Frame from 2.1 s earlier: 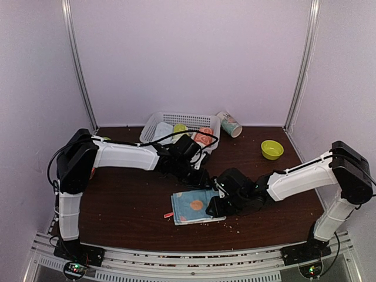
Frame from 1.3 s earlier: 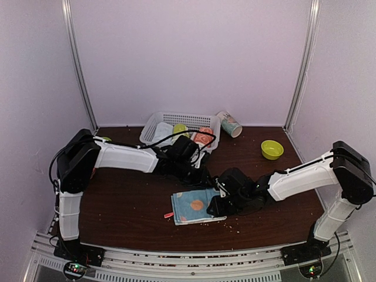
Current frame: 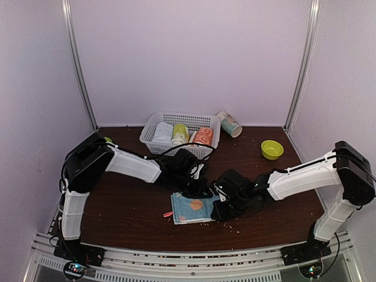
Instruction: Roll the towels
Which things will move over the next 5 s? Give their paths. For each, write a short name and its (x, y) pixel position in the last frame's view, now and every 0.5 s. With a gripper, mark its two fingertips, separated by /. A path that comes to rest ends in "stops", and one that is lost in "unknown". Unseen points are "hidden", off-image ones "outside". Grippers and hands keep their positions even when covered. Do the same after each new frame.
robot's left gripper: (211, 196)/(211, 196) (211, 197)/(211, 197) (209, 197)/(209, 197) (199, 198)/(203, 198) (189, 196)/(194, 197) (188, 202)/(189, 202) (189, 202)/(189, 202) (189, 202)/(189, 202) (185, 201)/(185, 201) (195, 190)/(195, 190) (199, 193)/(199, 193)
robot's right gripper: (212, 217)/(215, 216) (217, 201)/(227, 203) (215, 205)/(219, 208) (217, 201)/(218, 202) (221, 200)/(222, 200) (216, 200)/(218, 199) (207, 200)/(210, 199) (196, 203)/(201, 202) (191, 210)/(198, 209) stops

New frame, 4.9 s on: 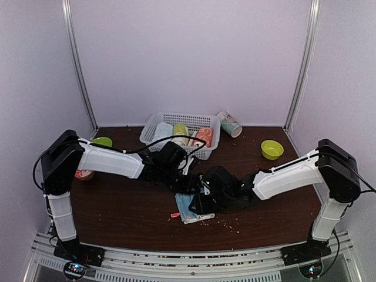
blue towel with orange dots: (194, 205) (195, 205) (195, 205) (195, 205) (195, 205) (195, 205) (192, 206) (190, 205) (190, 204) (187, 205) (184, 205)
robot's left gripper: (199, 192)/(200, 192) (197, 194)/(197, 194) (196, 195)/(196, 195) (196, 195)/(196, 195) (196, 195)/(196, 195) (195, 196)/(195, 196) (192, 196)/(192, 196) (182, 198)/(187, 198) (171, 203)/(175, 203) (173, 205)/(174, 205) (173, 206)/(174, 206)
robot's right gripper: (189, 209)/(198, 208) (194, 208)/(204, 206) (201, 218)/(204, 216) (200, 216)/(209, 212) (212, 200)/(223, 202) (205, 199)/(210, 202) (201, 203)/(202, 204) (199, 201)/(200, 201) (198, 200)/(199, 200) (192, 202)/(193, 202) (183, 203)/(185, 203)

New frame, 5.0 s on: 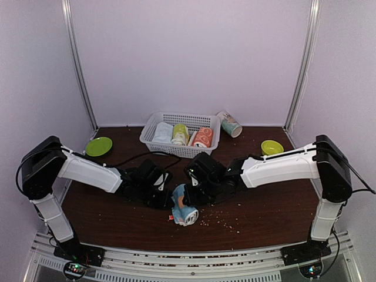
blue towel with orange dots: (184, 205) (182, 206) (174, 207) (170, 208) (169, 208) (166, 207) (167, 207) (167, 207) (167, 207) (165, 209) (163, 209)
robot's left gripper: (173, 206)/(174, 206) (171, 206)/(171, 206) (167, 197)/(167, 197) (165, 197)/(166, 197) (150, 193)/(162, 195) (146, 202)/(151, 202) (154, 206)/(155, 206) (157, 209)/(157, 209) (158, 210)/(158, 210) (144, 208)/(156, 209) (151, 192)/(160, 191)
robot's right gripper: (183, 203)/(185, 203) (179, 208)/(182, 208) (179, 209)/(182, 209) (182, 213)/(185, 213) (182, 213)/(185, 213) (180, 211)/(184, 211) (174, 205)/(179, 205) (169, 205)/(174, 205) (162, 206)/(167, 206) stops

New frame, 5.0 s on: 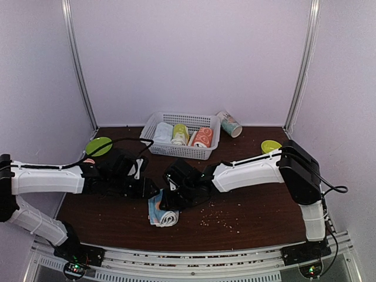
blue towel with orange dots: (163, 209) (162, 209) (162, 209) (161, 209) (156, 211) (154, 212) (153, 213) (156, 213) (175, 205) (181, 205) (180, 205)
robot's left gripper: (150, 192)/(159, 192) (162, 191)/(167, 190) (163, 193)/(163, 193) (162, 194)/(162, 194) (155, 197)/(156, 197) (151, 198)/(152, 198) (151, 199)/(151, 199) (153, 201)/(153, 201) (151, 205)/(158, 204) (163, 190)/(169, 188) (174, 195)/(179, 194)
robot's right gripper: (160, 208)/(166, 208) (160, 207)/(165, 207) (159, 206)/(167, 206) (165, 208)/(169, 208) (159, 221)/(163, 219) (165, 210)/(176, 209) (161, 209)/(170, 212) (161, 214)/(162, 214) (186, 203)/(187, 202) stops

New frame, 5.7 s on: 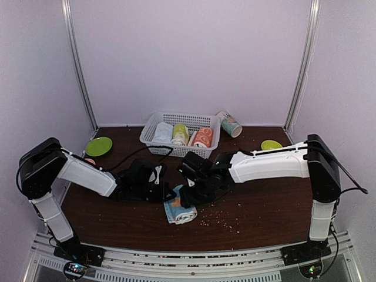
blue towel with orange dots: (180, 205) (179, 205) (178, 205) (177, 205) (174, 206) (180, 203) (199, 167) (216, 125) (217, 117) (218, 119) (222, 120)
robot's left gripper: (175, 195)/(175, 195) (173, 197)/(173, 197) (172, 197)/(172, 197) (171, 197)/(171, 197) (171, 197)/(171, 197) (168, 198)/(169, 197) (150, 178)/(162, 176) (130, 143)/(147, 137) (129, 138)/(145, 132) (137, 139)/(149, 135) (145, 141)/(147, 140)
robot's right gripper: (182, 204)/(196, 201) (174, 216)/(189, 211) (181, 197)/(197, 197) (176, 198)/(187, 204) (169, 205)/(176, 208) (173, 207)/(175, 208) (197, 173)/(200, 174) (219, 115)/(222, 116) (215, 115)/(217, 116) (216, 119)/(218, 121) (221, 118)/(223, 119)

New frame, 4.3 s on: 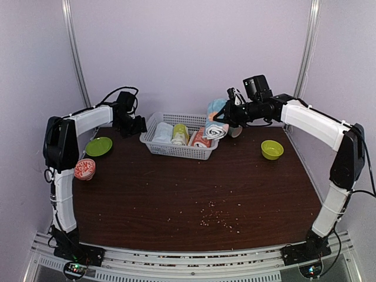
blue towel with orange dots: (217, 119) (220, 120) (225, 123) (224, 137) (213, 162) (209, 170) (206, 177) (208, 183) (206, 184) stops
white plastic basket: (180, 136) (180, 136) (181, 142) (187, 158) (195, 176) (195, 178) stops
plain pale blue towel: (163, 133) (162, 134) (162, 142) (165, 158) (170, 178) (169, 180) stops
green rolled towel: (180, 135) (180, 135) (180, 143) (184, 160) (191, 178) (189, 180) stops
orange rolled towel: (202, 138) (202, 139) (203, 146) (210, 164) (220, 184) (221, 186) (221, 187) stops
robot's left gripper: (134, 136)/(148, 131) (142, 141)/(148, 139) (143, 146)/(145, 145) (147, 169)/(150, 168) (149, 187)/(152, 187) (147, 189)/(150, 189) stops
robot's right gripper: (215, 118)/(218, 120) (219, 117)/(221, 118) (223, 123)/(225, 124) (224, 134)/(227, 136) (211, 162)/(214, 163) (207, 170)/(210, 172) (204, 180)/(207, 181) (209, 185)/(213, 186) (206, 187)/(209, 187) (197, 186)/(211, 187) (195, 166)/(215, 168)

